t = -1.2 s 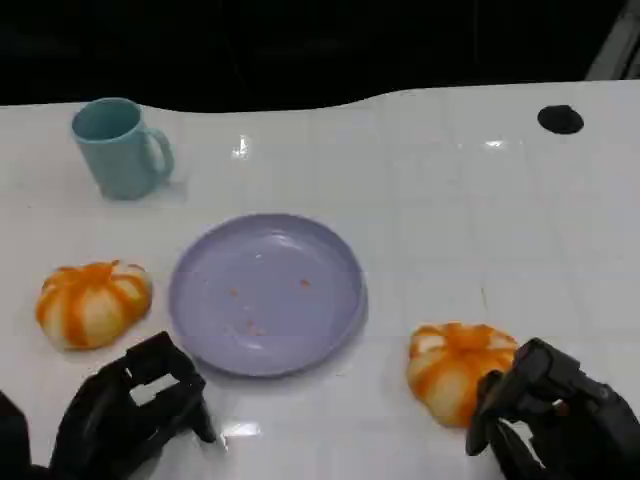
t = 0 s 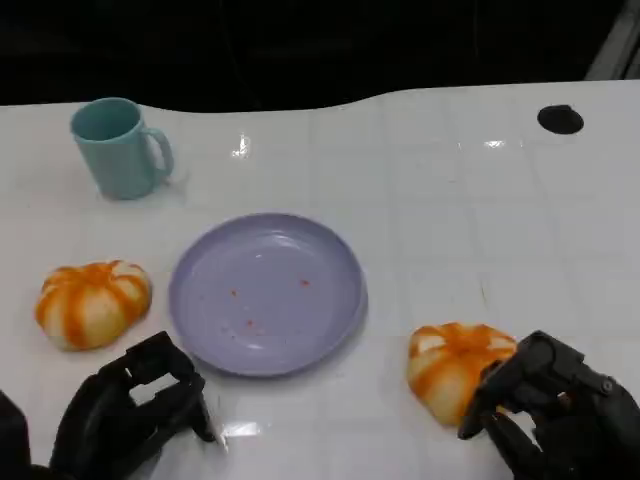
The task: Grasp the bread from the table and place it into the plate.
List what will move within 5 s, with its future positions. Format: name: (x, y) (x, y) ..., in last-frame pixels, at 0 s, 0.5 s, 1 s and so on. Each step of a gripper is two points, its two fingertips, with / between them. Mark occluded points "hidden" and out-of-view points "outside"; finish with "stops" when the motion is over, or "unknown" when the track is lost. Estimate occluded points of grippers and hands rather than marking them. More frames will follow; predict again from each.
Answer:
orange-striped bread roll: (464, 374) (464, 374) (464, 374) (464, 374) (464, 374) (464, 374) (461, 368) (440, 347) (418, 327) (389, 304) (330, 279)
right gripper: (484, 414)/(462, 437) (474, 428)/(444, 380) (475, 440)/(431, 328) (473, 432)/(417, 313) (463, 427)/(406, 315) (470, 429)/(418, 321) (464, 413)/(420, 339) (438, 394)/(406, 325) (413, 374)/(392, 311) (380, 353)/(369, 294) (325, 326)/(311, 268)

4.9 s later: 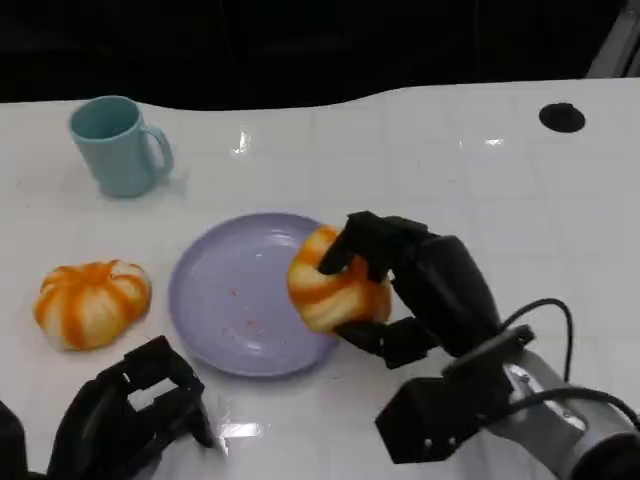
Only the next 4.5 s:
orange-striped bread roll: (339, 280) (296, 281) (255, 311) (251, 315) stops
right gripper: (334, 329)/(320, 270) (296, 318)/(280, 257) (288, 317)/(259, 241) (294, 320)/(265, 221) (341, 334)/(313, 234) (405, 355)/(378, 317) (458, 392)/(437, 407) (479, 411)/(462, 438) (483, 411)/(468, 441) (488, 411)/(474, 444)

